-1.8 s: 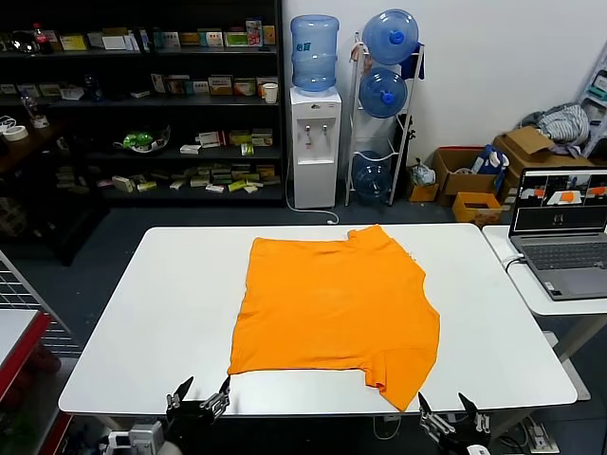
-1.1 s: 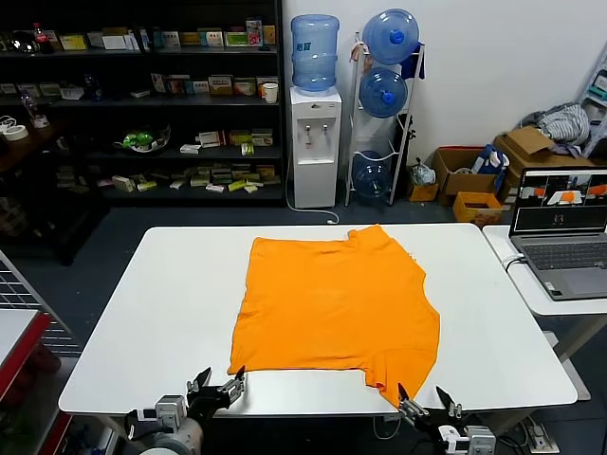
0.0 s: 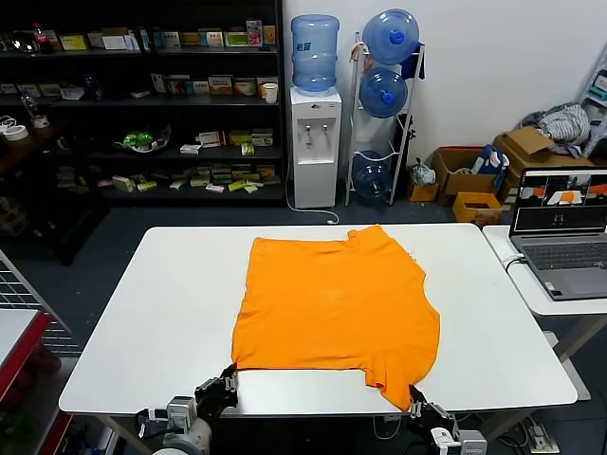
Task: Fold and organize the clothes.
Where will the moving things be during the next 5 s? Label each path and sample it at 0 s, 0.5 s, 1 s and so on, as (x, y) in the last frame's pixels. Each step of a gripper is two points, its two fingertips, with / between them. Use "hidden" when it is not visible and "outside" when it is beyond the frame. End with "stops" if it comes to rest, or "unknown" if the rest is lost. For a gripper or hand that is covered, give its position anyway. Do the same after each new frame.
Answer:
orange T-shirt: (338, 311) (338, 313) (338, 316) (336, 301) (336, 296) (337, 297) (338, 298) (338, 298) (338, 298) (339, 301) (338, 316)
robot's left gripper: (233, 362)/(235, 362) (225, 374)/(228, 374) (230, 360)/(232, 360) (240, 311)/(242, 311) (240, 300)/(243, 300) (224, 309)/(244, 310) (219, 327)/(252, 328) (226, 327)/(258, 327) (238, 328)/(253, 328) (241, 327)/(243, 327) (223, 338)/(226, 338)
robot's right gripper: (414, 385)/(411, 385) (425, 407)/(422, 408) (429, 357)/(426, 357) (428, 309)/(425, 308) (417, 297)/(410, 296) (444, 312)/(415, 312) (455, 340)/(419, 340) (445, 342)/(414, 342) (434, 346)/(423, 345) (436, 345)/(433, 345) (444, 371)/(441, 371)

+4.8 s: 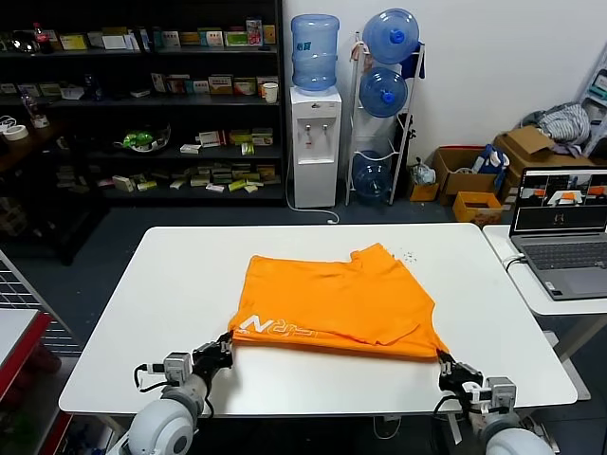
orange T-shirt: (340, 305) (337, 332) (335, 335) (334, 338) (334, 338) (334, 338) (334, 338) (334, 338) (334, 340) (333, 343) (333, 346)
robot's left gripper: (231, 329)/(233, 329) (219, 362)/(221, 362) (209, 361)/(228, 361) (217, 299)/(250, 297) (230, 274)/(258, 273) (227, 277)/(255, 277) (228, 282)/(255, 282) (242, 280)/(251, 280) (244, 276)/(246, 276) (237, 277)/(239, 277) (237, 296)/(239, 296)
robot's right gripper: (442, 356)/(439, 356) (445, 387)/(441, 387) (457, 353)/(431, 353) (447, 282)/(414, 280) (415, 266)/(385, 264) (400, 272)/(372, 271) (391, 275)/(368, 275) (380, 278)/(373, 278) (382, 273)/(379, 273) (397, 283)/(394, 283) (410, 302)/(407, 302)

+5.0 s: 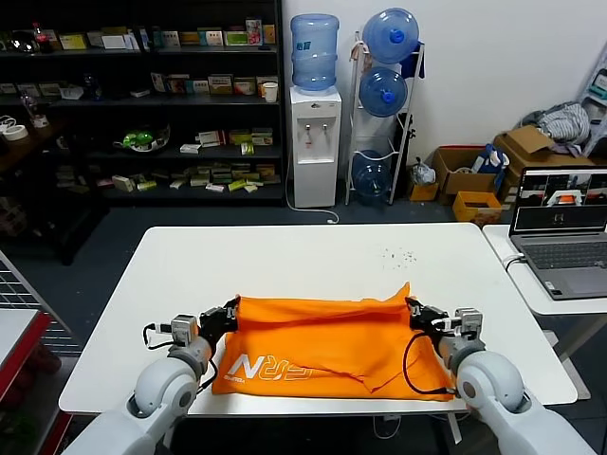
orange T-shirt: (333, 346) (334, 354) (334, 358) (335, 358) (335, 358) (334, 358) (328, 357) (278, 350) (229, 343) (219, 341) (233, 342)
robot's left gripper: (237, 296)/(239, 296) (241, 314)/(243, 314) (236, 320)/(249, 322) (223, 333)/(256, 336) (220, 338)/(249, 340) (230, 346)/(241, 346) (234, 344)/(236, 344) (195, 325)/(197, 325) (112, 306)/(115, 306) (155, 317)/(158, 317) (236, 315)/(238, 314)
robot's right gripper: (410, 302)/(407, 302) (411, 321)/(409, 321) (427, 327)/(408, 328) (447, 328)/(410, 330) (449, 330)/(412, 332) (450, 330)/(413, 332) (449, 328)/(412, 330) (439, 319)/(403, 321) (432, 317)/(397, 320) (439, 329)/(403, 330) (444, 338)/(408, 338)

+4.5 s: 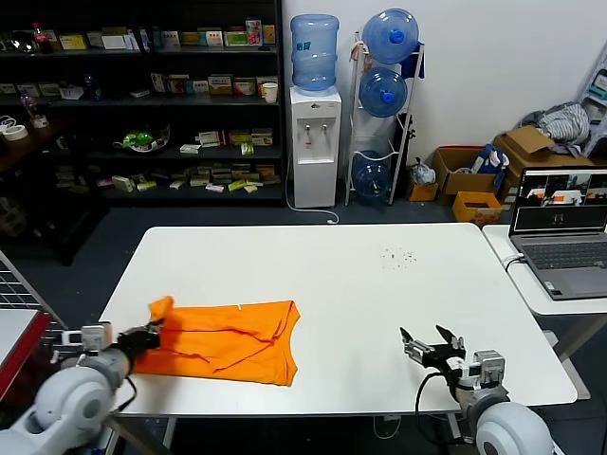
orange T-shirt: (219, 341) (233, 342) (242, 342) (242, 342) (242, 342) (242, 342) (242, 342) (242, 342) (243, 342) (241, 341) (205, 334)
robot's left gripper: (155, 317)/(158, 317) (236, 315)/(238, 314) (265, 318)/(268, 317) (262, 317)/(276, 314) (208, 314)/(239, 310) (180, 324)/(209, 326) (176, 331)/(205, 334) (186, 334)/(203, 336) (200, 335)/(202, 335) (202, 324)/(203, 324) (175, 301)/(177, 301)
robot's right gripper: (439, 329)/(403, 330) (444, 338)/(408, 338) (443, 338)/(407, 338) (443, 338)/(407, 338) (440, 338)/(404, 338) (442, 338)/(406, 338) (442, 339)/(406, 339) (442, 340)/(407, 340) (442, 341)/(406, 341) (438, 339)/(403, 339) (431, 330)/(396, 332)

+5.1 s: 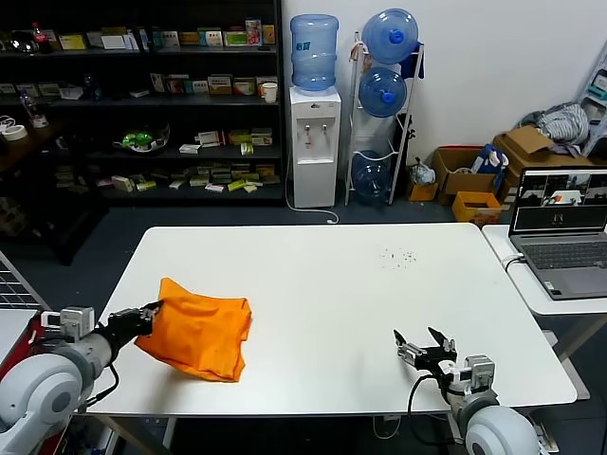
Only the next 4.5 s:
orange T-shirt: (196, 332) (141, 324) (197, 330) (255, 335) (312, 335) (320, 335) (325, 335) stops
robot's left gripper: (164, 300)/(166, 300) (107, 290)/(109, 290) (154, 303)/(157, 303) (301, 317)/(302, 317) (363, 318)/(364, 318) (368, 311)/(369, 311) (369, 313)/(379, 311) (262, 298)/(290, 297) (180, 310)/(217, 313) (164, 321)/(202, 325)
robot's right gripper: (430, 330)/(395, 332) (428, 329)/(393, 331) (435, 333)/(399, 334) (453, 346)/(416, 343) (459, 350)/(421, 346) (457, 349)/(419, 346) (454, 341)/(417, 339) (457, 320)/(420, 322) (490, 322)/(450, 324) (504, 327)/(461, 328)

